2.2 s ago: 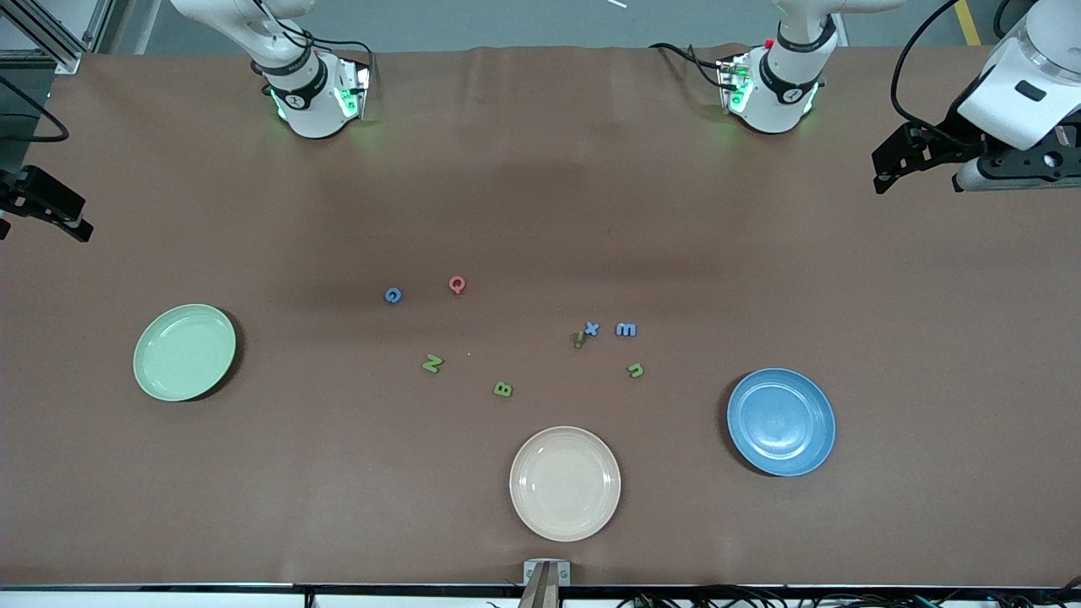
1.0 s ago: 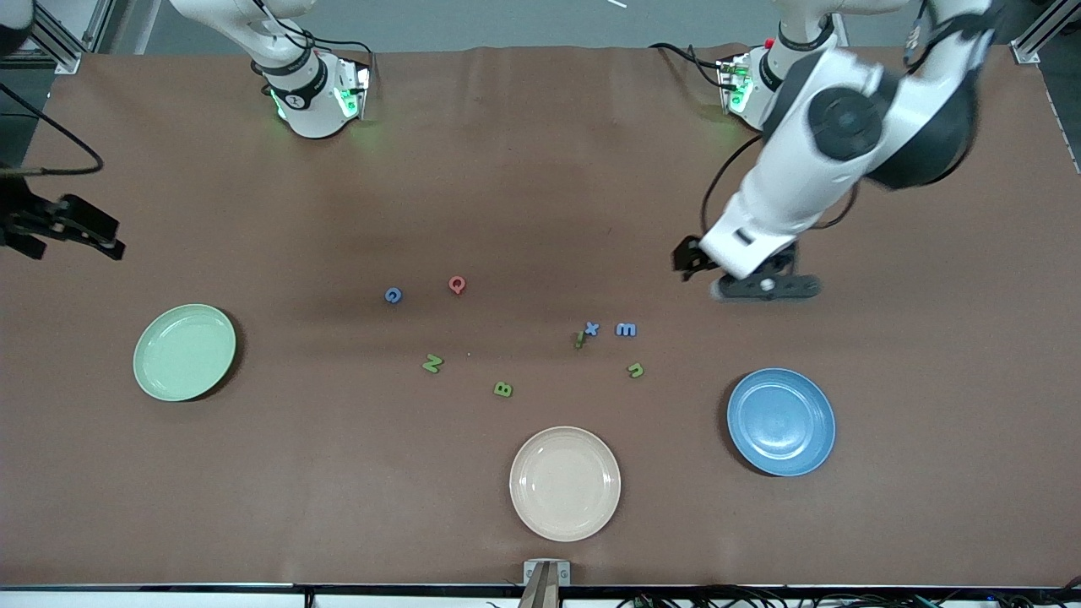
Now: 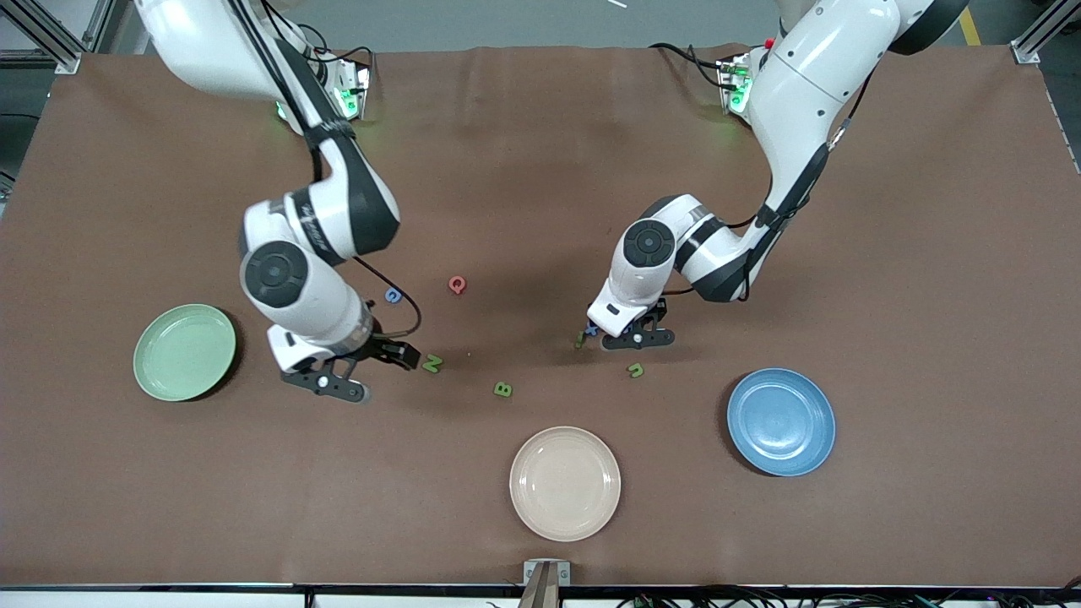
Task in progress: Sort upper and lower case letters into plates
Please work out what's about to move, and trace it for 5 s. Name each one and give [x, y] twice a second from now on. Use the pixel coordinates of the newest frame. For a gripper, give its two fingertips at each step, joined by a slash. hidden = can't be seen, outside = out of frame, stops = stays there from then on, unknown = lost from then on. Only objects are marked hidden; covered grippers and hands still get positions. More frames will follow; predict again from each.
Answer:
green letter N: [432, 363] [432, 363] [432, 363] [432, 363] [432, 363] [432, 363] hidden hidden hidden hidden [205, 350]
robot's left gripper: [604, 326]/[638, 323] [609, 328]/[635, 325] [621, 337]/[639, 335] [713, 392]/[732, 386] [772, 404]/[792, 399] [730, 402]/[773, 392] [634, 380]/[673, 360] [616, 382]/[641, 363] [622, 381]/[644, 365] [636, 377]/[646, 369] [717, 407]/[729, 400]
robot's right gripper: [358, 351]/[406, 364] [395, 364]/[438, 380] [405, 364]/[441, 377] [421, 357]/[453, 369] [420, 357]/[448, 369] [431, 361]/[445, 367] [409, 364]/[425, 369] [287, 371]/[304, 372] [217, 354]/[233, 352] [182, 348]/[197, 346] [192, 348]/[208, 345]

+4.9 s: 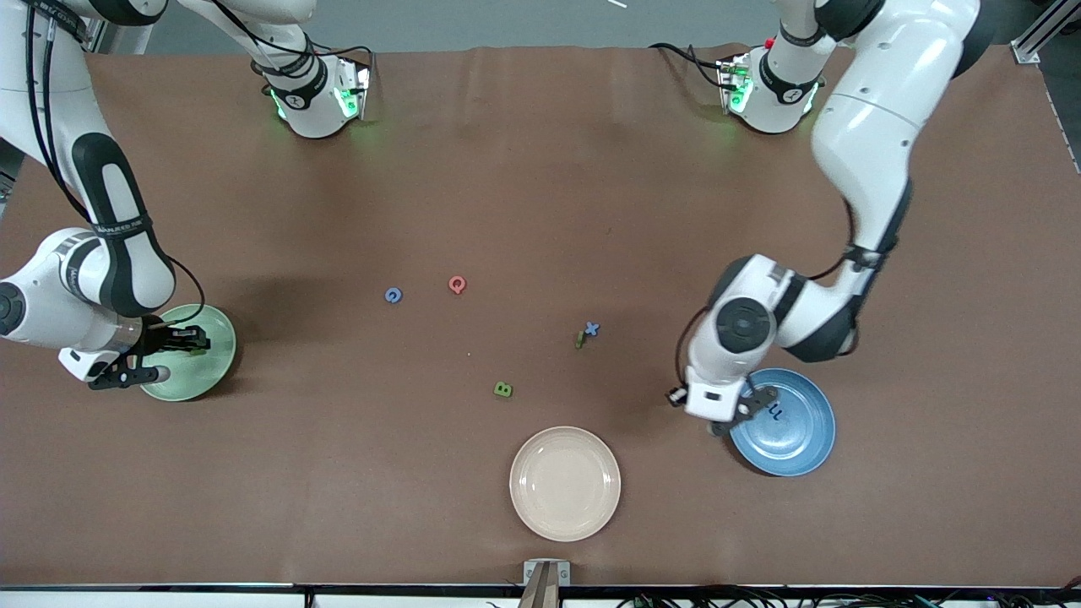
robot's left gripper: [689, 397]/[700, 390] [748, 414]/[761, 409] [769, 413]/[782, 409] [773, 404]/[785, 400] [788, 406]/[800, 402] [787, 406]/[801, 401] [763, 404]/[807, 390] [717, 388]/[760, 369] [630, 361]/[667, 338] [599, 354]/[624, 326] [583, 347]/[597, 320]
robot's right gripper: [191, 347]/[206, 345] [179, 358]/[216, 351] [272, 373]/[319, 371] [389, 372]/[435, 375] [463, 379]/[506, 386] [478, 391]/[520, 396] [482, 392]/[518, 393] [485, 393]/[516, 393] [495, 393]/[515, 393] [496, 394]/[514, 394] [459, 402]/[477, 401]

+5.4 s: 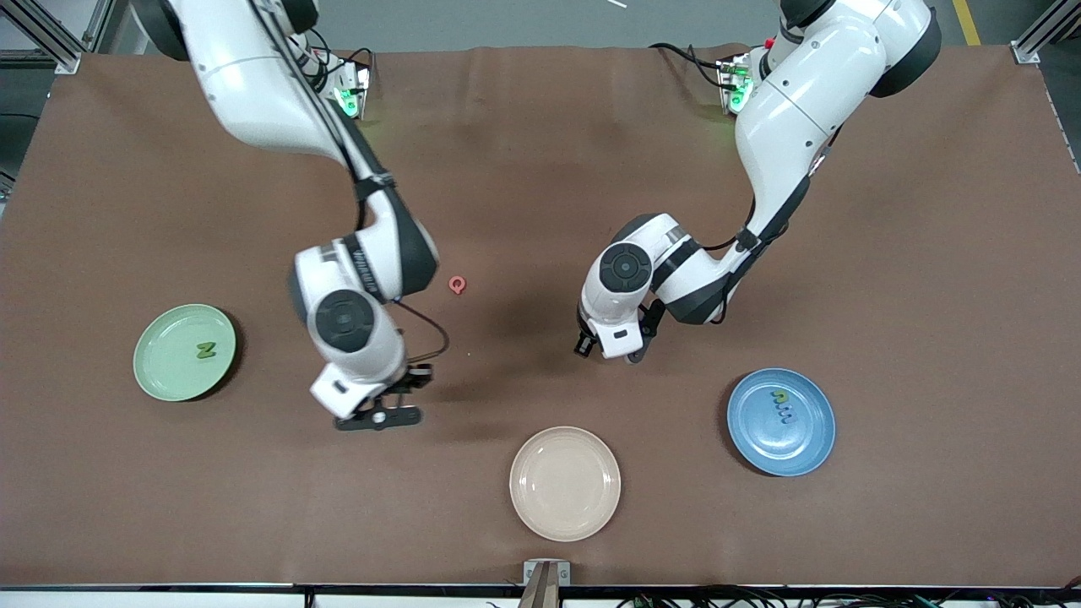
robot's left gripper: [583, 346]/[596, 320] [587, 344]/[599, 319] [589, 338]/[599, 314] [604, 346]/[609, 335] [659, 376]/[666, 365] [748, 401]/[757, 392] [732, 403]/[762, 378] [615, 357]/[652, 334] [569, 332]/[599, 327] [559, 330]/[581, 329] [562, 333]/[583, 331]
robot's right gripper: [386, 390]/[405, 389] [236, 371]/[255, 366] [172, 347]/[189, 341] [169, 339]/[185, 333] [177, 344]/[193, 338] [161, 350]/[197, 338] [197, 329]/[245, 325] [308, 310]/[352, 317] [360, 298]/[400, 308] [368, 297]/[406, 307] [372, 297]/[407, 306]

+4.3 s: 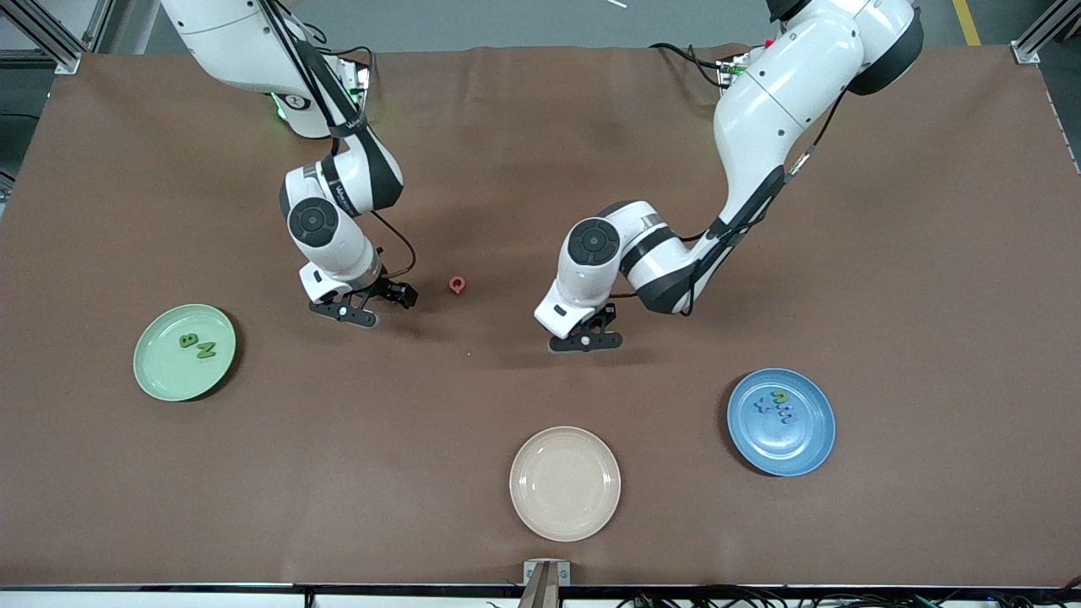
blue letter G: hidden hidden [392, 294] [392, 294] [392, 294] [392, 294] hidden hidden hidden hidden [174, 375]
robot's left gripper: [559, 331]/[584, 329] [561, 331]/[581, 330] [570, 338]/[590, 336] [579, 339]/[583, 339] [665, 369]/[670, 368] [776, 389]/[781, 389] [791, 399]/[812, 397] [837, 387]/[901, 387] [884, 329]/[957, 324] [896, 259]/[976, 257] [899, 220]/[975, 223]
robot's right gripper: [367, 295]/[406, 305] [372, 299]/[407, 308] [372, 289]/[408, 299] [376, 292]/[405, 300] [383, 296]/[402, 301] [386, 297]/[400, 301] [342, 288]/[358, 292] [188, 323]/[205, 323] [154, 369]/[171, 367] [161, 378]/[178, 375] [156, 373]/[190, 367]

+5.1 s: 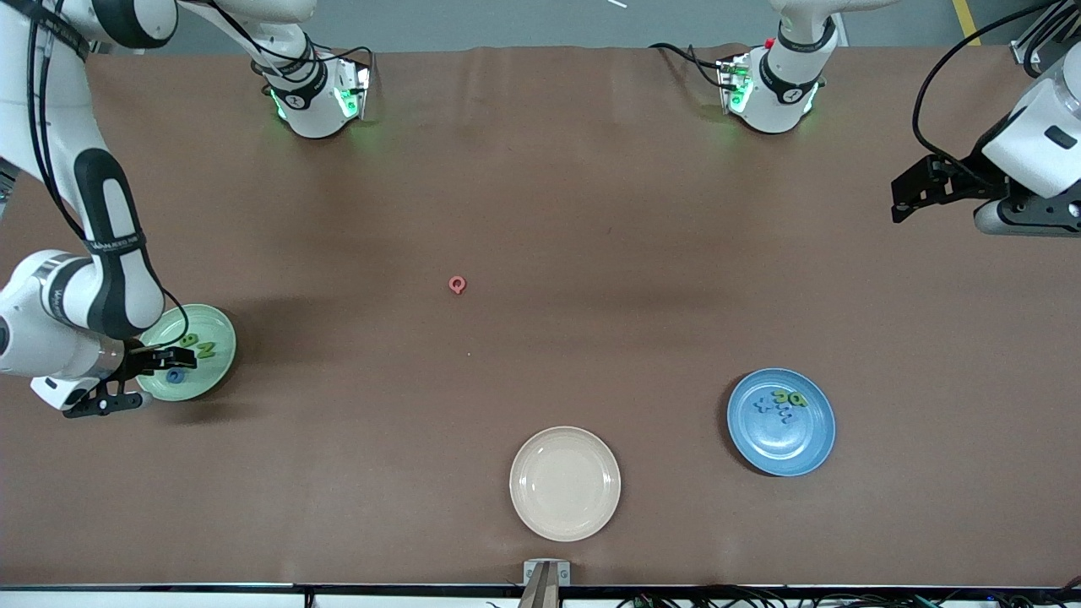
robot's right gripper: [153, 370]/[192, 363] [208, 327]/[258, 329] [362, 284]/[408, 300] [421, 278]/[461, 293] [437, 271]/[477, 284] [438, 276]/[475, 288] [446, 279]/[473, 287] [451, 281]/[469, 287] [450, 280]/[465, 285] [353, 272]/[372, 275] [204, 308]/[223, 307]

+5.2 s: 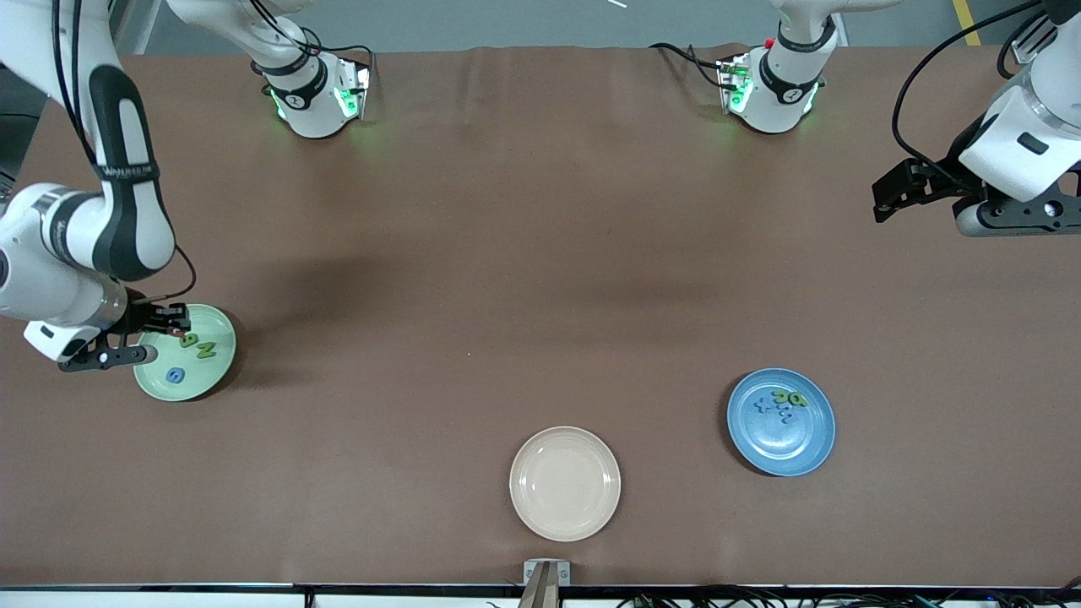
robot's right gripper: [169, 328]/[188, 326] [162, 355]/[181, 352] [176, 366]/[194, 363] [170, 369]/[202, 363] [155, 320]/[202, 319] [109, 252]/[167, 254] [21, 211]/[93, 214] [19, 217]/[91, 222] [30, 232]/[102, 236] [12, 231]/[82, 237] [11, 231]/[80, 236]

